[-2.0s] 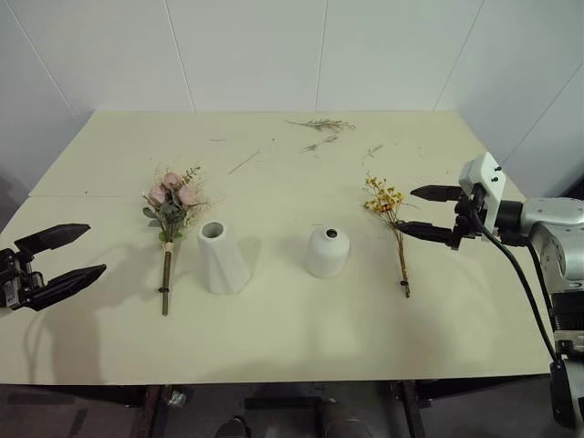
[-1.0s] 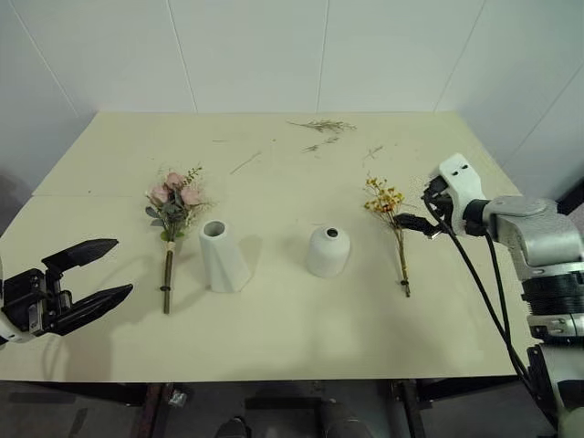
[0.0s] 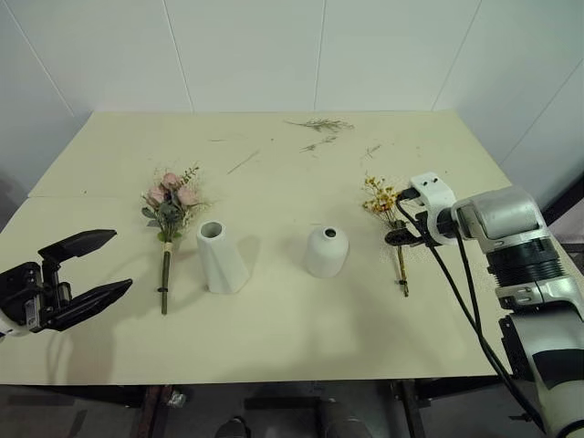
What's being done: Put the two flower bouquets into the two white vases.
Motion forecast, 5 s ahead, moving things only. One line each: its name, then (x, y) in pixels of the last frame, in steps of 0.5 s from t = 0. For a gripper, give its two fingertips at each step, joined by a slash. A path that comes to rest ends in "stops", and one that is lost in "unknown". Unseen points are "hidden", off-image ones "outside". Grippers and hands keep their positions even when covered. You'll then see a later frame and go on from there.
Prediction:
yellow flower bouquet: (391, 224) (391, 224) (385, 224) (369, 157) (350, 64) (341, 89) (339, 100) (337, 110) (335, 120) (326, 148) (317, 175)
left gripper: (117, 232)/(133, 281) (119, 226)/(122, 281) (115, 232)/(116, 287) (124, 224)/(124, 277) (132, 214)/(131, 264) (131, 212)/(131, 255) stops
right gripper: (411, 222)/(384, 238) (405, 243)/(380, 258) (391, 245)/(384, 249) (385, 184)/(381, 188) (349, 115)/(342, 118) (341, 152)/(335, 156) (340, 163)/(334, 166) (339, 174)/(332, 177) (339, 183)/(331, 185) (339, 191)/(326, 199) (339, 200)/(321, 212)

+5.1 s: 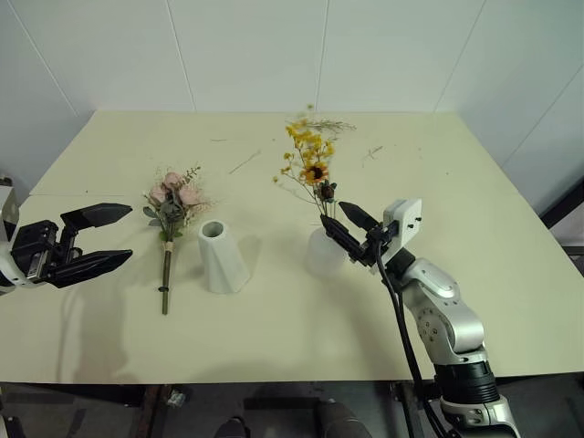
yellow flower bouquet: (315, 181) (320, 175) (324, 175) (324, 175) (324, 175) (325, 175) (331, 176) stops
pink rose bouquet: (171, 224) (173, 224) (179, 222) (179, 222) (179, 222) (180, 221) (184, 220) (177, 191) (166, 101) (160, 55) (159, 59)
tall faceted white vase: (223, 259) (224, 258) (229, 256) (229, 256) (229, 256) (230, 256) (236, 255) stops
left gripper: (132, 208)/(133, 252) (129, 207)/(137, 247) (122, 204)/(145, 234) (139, 222)/(161, 238) (163, 241)/(180, 248) (184, 257)/(198, 259) (190, 249)/(200, 251) (178, 216)/(182, 218) (174, 129)/(181, 132) (178, 87)/(187, 89) (183, 93)/(192, 93)
right gripper: (339, 202)/(320, 214) (354, 208)/(331, 237) (374, 225)/(364, 268) (382, 215)/(377, 259) (388, 207)/(387, 252) (394, 194)/(396, 240) (402, 193)/(405, 235) (422, 182)/(424, 227) (430, 184)/(432, 229) (430, 193)/(432, 238) (429, 199)/(430, 245)

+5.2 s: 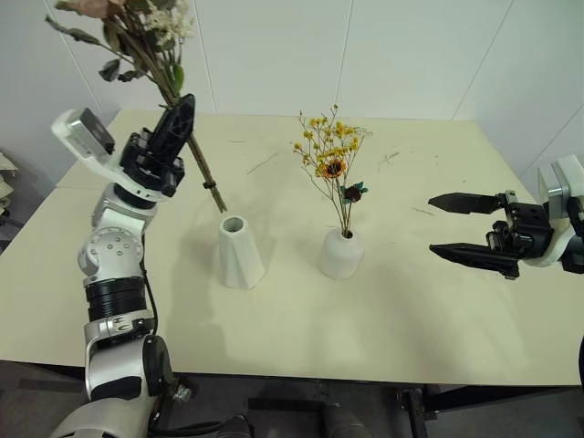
pink rose bouquet: (158, 61) (196, 71) (202, 78) (214, 88) (237, 95) (281, 115) (281, 115) (276, 111) (271, 107) (259, 103) (241, 100)
left gripper: (185, 96)/(193, 95) (221, 110)/(228, 112) (222, 118)/(229, 120) (232, 133)/(239, 136) (230, 134)/(246, 151) (243, 131)/(250, 156) (259, 153)/(277, 175) (266, 157)/(278, 172) (273, 162)/(279, 169) (269, 164)/(274, 171) (261, 161)/(266, 169)
right gripper: (428, 202)/(429, 247) (427, 201)/(427, 245) (427, 200)/(425, 244) (426, 200)/(433, 249) (430, 186)/(436, 235) (433, 178)/(437, 229) (434, 183)/(435, 231) (433, 185)/(434, 233) (431, 187)/(432, 236) stops

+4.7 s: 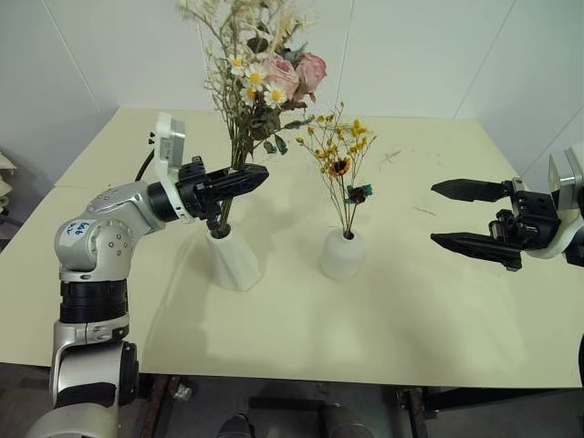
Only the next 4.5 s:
pink rose bouquet: (252, 104) (235, 97) (238, 116) (236, 132) (239, 141) (247, 151) (242, 167) (239, 171) stops
left gripper: (265, 167)/(269, 174) (259, 158)/(264, 165) (261, 175)/(266, 181) (258, 187)/(262, 193) (257, 192)/(262, 199) (257, 186)/(267, 210) (249, 187)/(262, 223) (226, 183)/(241, 226) (184, 184)/(195, 230) (149, 186)/(156, 232)

